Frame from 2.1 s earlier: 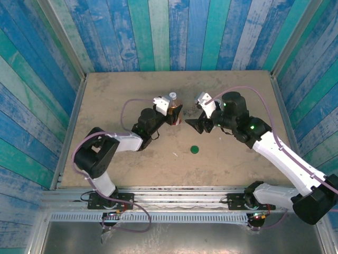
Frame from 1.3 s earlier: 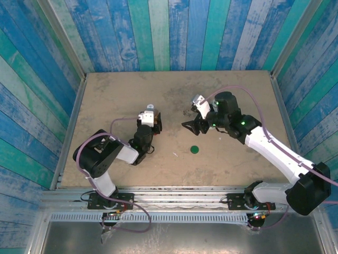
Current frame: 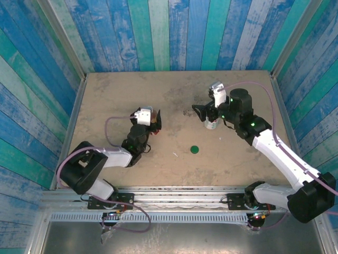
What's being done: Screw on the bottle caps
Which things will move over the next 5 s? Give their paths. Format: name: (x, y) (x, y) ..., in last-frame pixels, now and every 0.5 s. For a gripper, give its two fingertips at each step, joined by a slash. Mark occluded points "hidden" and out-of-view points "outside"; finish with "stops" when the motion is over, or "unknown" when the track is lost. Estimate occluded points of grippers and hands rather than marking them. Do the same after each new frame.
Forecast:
white milk drink bottle: (213, 115) (213, 115) (213, 115) (213, 115) (213, 115) (213, 115) (214, 116) (210, 118) (198, 127) (181, 142) (175, 147)
robot's left gripper: (141, 109)/(159, 111) (148, 96)/(168, 102) (188, 97)/(205, 107) (207, 98)/(223, 107) (209, 104)/(224, 113) (210, 106)/(224, 115) (212, 108)/(222, 114) (210, 111)/(219, 116) (197, 120)/(205, 128) (179, 133)/(187, 142) (173, 138)/(181, 147)
robot's right gripper: (193, 106)/(209, 96) (204, 112)/(222, 104) (224, 113)/(245, 107) (230, 113)/(252, 109) (229, 113)/(251, 109) (228, 114)/(249, 109) (227, 114)/(248, 109) (226, 114)/(247, 110) (216, 117)/(234, 113) (200, 135)/(217, 128) (191, 151)/(204, 143)

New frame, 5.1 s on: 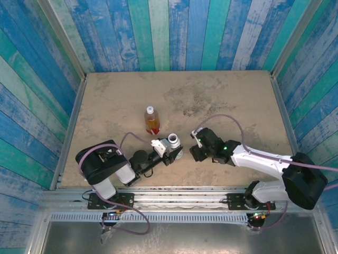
white milk drink bottle: (175, 147) (177, 146) (177, 145) (178, 146) (178, 146) (180, 146) (180, 146) stops
green bottle cap: hidden hidden hidden hidden (194, 145) (192, 134) (188, 134) (183, 134) stops
robot's left gripper: (174, 138)/(182, 147) (175, 138)/(184, 148) (174, 137)/(184, 147) (175, 137)/(183, 146) (176, 138)/(183, 146) (178, 138)/(185, 147) (180, 138)/(186, 146) stops
robot's right gripper: (191, 151)/(202, 144) (191, 152)/(200, 146) (190, 151)/(198, 147) (191, 151)/(197, 147) (192, 145)/(199, 142) (190, 133)/(197, 129) (181, 136)/(186, 130) (179, 137)/(183, 131) (178, 138)/(183, 131) (179, 142)/(187, 132) (181, 132)/(187, 126)

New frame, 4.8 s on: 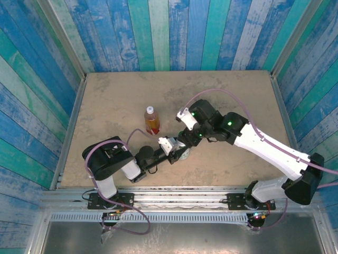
white milk drink bottle: (183, 146) (183, 147) (184, 148) (185, 147) (185, 152) (184, 154) (184, 154) (184, 155) (184, 146) (186, 144) (185, 149)
green bottle cap: (182, 136) (183, 136) (185, 137) (185, 135) (189, 143) (189, 147) (188, 147) (188, 147) (190, 137) (191, 134) (191, 142)
robot's left gripper: (181, 138)/(188, 147) (182, 138)/(188, 147) (183, 139)/(189, 148) (184, 139)/(190, 147) (186, 144)/(190, 154) (186, 146)/(189, 157) (186, 147)/(189, 158) (185, 146)/(188, 157) (186, 138)/(190, 147) (188, 135)/(192, 145) (188, 142)/(191, 153)
robot's right gripper: (178, 138)/(188, 127) (182, 132)/(186, 129) (186, 135)/(188, 134) (188, 145)/(193, 138) (196, 149)/(198, 132) (191, 151)/(189, 138) (189, 152)/(188, 141) (189, 151)/(188, 142) (188, 139)/(192, 133) (191, 138)/(200, 127) (195, 151)/(195, 135)

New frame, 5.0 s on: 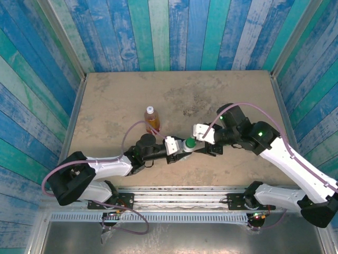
green bottle cap: (191, 142) (191, 144) (190, 144) (193, 139) (194, 138) (192, 142) (191, 143) (190, 143) (189, 140) (188, 136) (188, 134)
robot's left gripper: (188, 142)/(191, 153) (188, 144)/(190, 155) (188, 144)/(190, 155) (190, 138)/(193, 148) (191, 136)/(194, 146) (190, 144)/(191, 155) (190, 147)/(191, 158) (188, 145)/(190, 156) (185, 135)/(189, 145) (184, 132)/(189, 141) (188, 137)/(191, 148)
robot's right gripper: (195, 151)/(195, 135) (191, 150)/(190, 139) (190, 149)/(190, 140) (191, 142)/(196, 135) (192, 140)/(201, 133) (195, 153)/(196, 138) (191, 153)/(190, 142) (189, 149)/(190, 141) (189, 137)/(194, 132) (190, 136)/(200, 125) (184, 137)/(193, 122)

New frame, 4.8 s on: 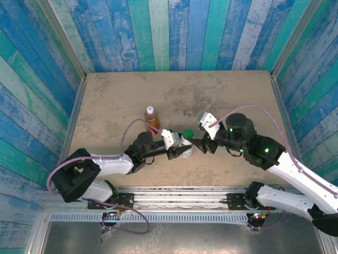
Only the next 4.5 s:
white milk drink bottle: (186, 144) (186, 144) (186, 137) (186, 126) (186, 114) (186, 109) stops
green bottle cap: (188, 134) (188, 134) (188, 126) (187, 114) (187, 101) (187, 96) stops
robot's left gripper: (187, 136)/(191, 146) (188, 137)/(191, 147) (185, 134)/(191, 149) (169, 132)/(180, 148) (163, 131)/(175, 146) (158, 127)/(172, 140) (131, 98)/(151, 105) (105, 115)/(123, 114) (106, 118)/(123, 117) (106, 114)/(124, 113)
robot's right gripper: (188, 139)/(197, 123) (182, 138)/(189, 126) (182, 137)/(185, 130) (189, 118)/(194, 113) (184, 97)/(190, 93) (181, 97)/(191, 89) (202, 95)/(220, 86) (230, 114)/(250, 112) (229, 116)/(248, 115) (228, 115)/(247, 114)

